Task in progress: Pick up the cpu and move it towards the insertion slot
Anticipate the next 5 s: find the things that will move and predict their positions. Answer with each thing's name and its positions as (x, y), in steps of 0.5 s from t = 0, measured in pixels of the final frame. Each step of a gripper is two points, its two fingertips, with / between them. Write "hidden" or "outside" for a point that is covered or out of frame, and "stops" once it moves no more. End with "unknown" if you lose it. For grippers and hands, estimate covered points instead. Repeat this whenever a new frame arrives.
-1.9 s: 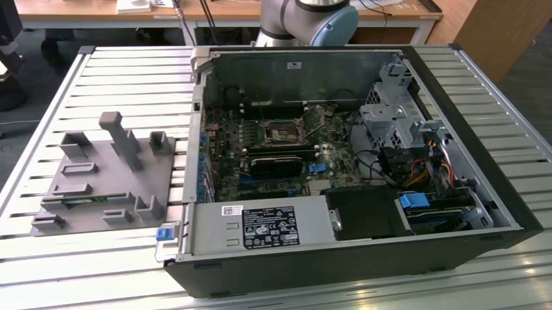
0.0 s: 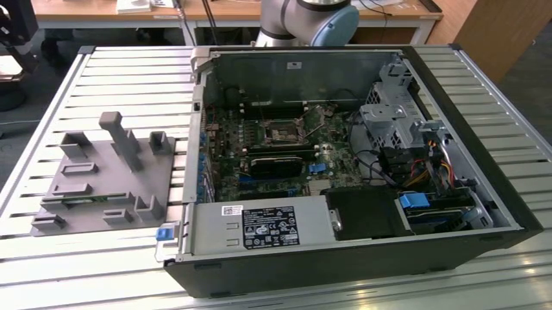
silver square CPU: (5, 67) (9, 67) (13, 67) (17, 67) (22, 67) (26, 67) (31, 67) (35, 67) (40, 66) (44, 66) (48, 66)
gripper: (28, 67)/outside (33, 67)/outside (37, 67)/outside (41, 67)/(2, 68) (47, 67)/(8, 68) (51, 66)/(12, 68) (56, 66)/(17, 67) (60, 66)/(21, 67) (64, 66)/(26, 67) (68, 66)/(30, 67) (72, 66)/(33, 67)

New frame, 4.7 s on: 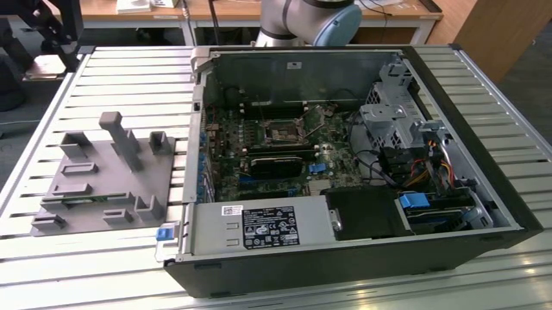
silver square CPU: (46, 66) (49, 66) (53, 66) (56, 66) (59, 66) (62, 65) (65, 65) (69, 65) (72, 65) (75, 65) (79, 64)
gripper: (70, 66)/(31, 67) (73, 66)/(35, 67) (77, 66)/(38, 67) (80, 66)/(42, 67) (83, 65)/(45, 66) (86, 65)/(48, 66) (89, 65)/(51, 66) (92, 65)/(55, 66) (95, 65)/(58, 66) (99, 64)/(61, 65) (102, 64)/(65, 65)

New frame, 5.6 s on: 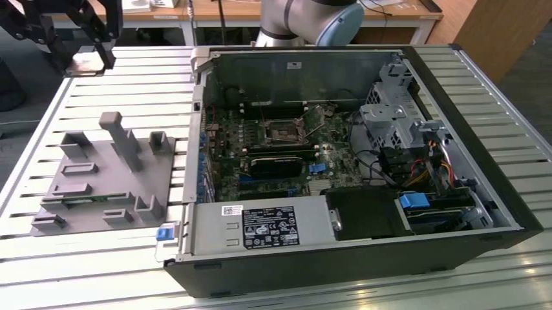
silver square CPU: (85, 64) (90, 63) (96, 62) (102, 62) (108, 61) (113, 61) (118, 60) (123, 60) (127, 60) (132, 59) (137, 58)
gripper: (107, 63)/(70, 64) (112, 63)/(75, 64) (119, 62)/(82, 62) (125, 61)/(88, 62) (130, 61)/(94, 62) (134, 60)/(98, 61) (139, 60)/(103, 61) (144, 60)/(108, 60) (148, 59)/(113, 60) (153, 59)/(117, 60) (157, 58)/(122, 59)

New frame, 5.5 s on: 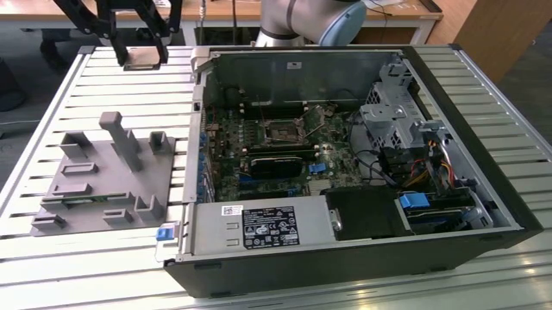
silver square CPU: (141, 58) (146, 57) (150, 57) (154, 57) (158, 56) (161, 55) (165, 54) (169, 54) (172, 53) (176, 53) (181, 52)
gripper: (162, 58)/(127, 58) (166, 57)/(132, 58) (170, 57)/(135, 58) (174, 56)/(139, 57) (178, 56)/(143, 57) (181, 55)/(147, 56) (185, 54)/(151, 55) (188, 53)/(154, 54) (192, 53)/(158, 53) (195, 52)/(162, 53) (199, 51)/(166, 52)

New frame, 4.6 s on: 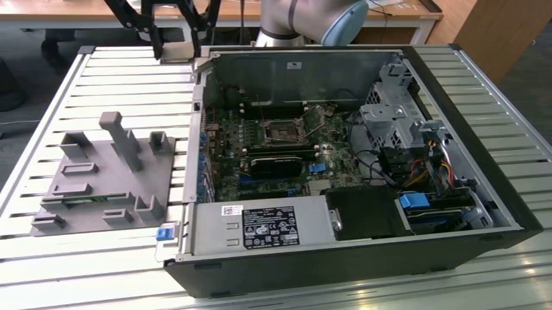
silver square CPU: (177, 53) (182, 52) (186, 51) (190, 51) (193, 50) (197, 50) (200, 49) (203, 49) (206, 48) (210, 48) (214, 48)
gripper: (196, 52)/(163, 53) (200, 51)/(167, 52) (204, 51)/(171, 51) (208, 50)/(175, 51) (211, 50)/(178, 50) (214, 49)/(181, 50) (217, 49)/(185, 49) (220, 49)/(188, 49) (224, 48)/(192, 49) (227, 48)/(195, 49) (230, 48)/(199, 48)

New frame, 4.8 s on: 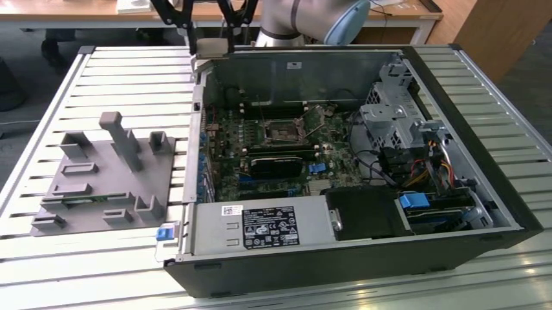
silver square CPU: (212, 48) (216, 47) (219, 47) (223, 47) (227, 46) (231, 46) (235, 45) (239, 45) (243, 45) (246, 44) (249, 44)
gripper: (229, 48)/(197, 48) (233, 48)/(201, 48) (236, 47)/(204, 48) (240, 47)/(208, 47) (243, 46)/(212, 47) (247, 46)/(216, 47) (251, 46)/(220, 46) (255, 45)/(224, 46) (258, 45)/(227, 45) (262, 44)/(231, 45) (266, 43)/(235, 44)

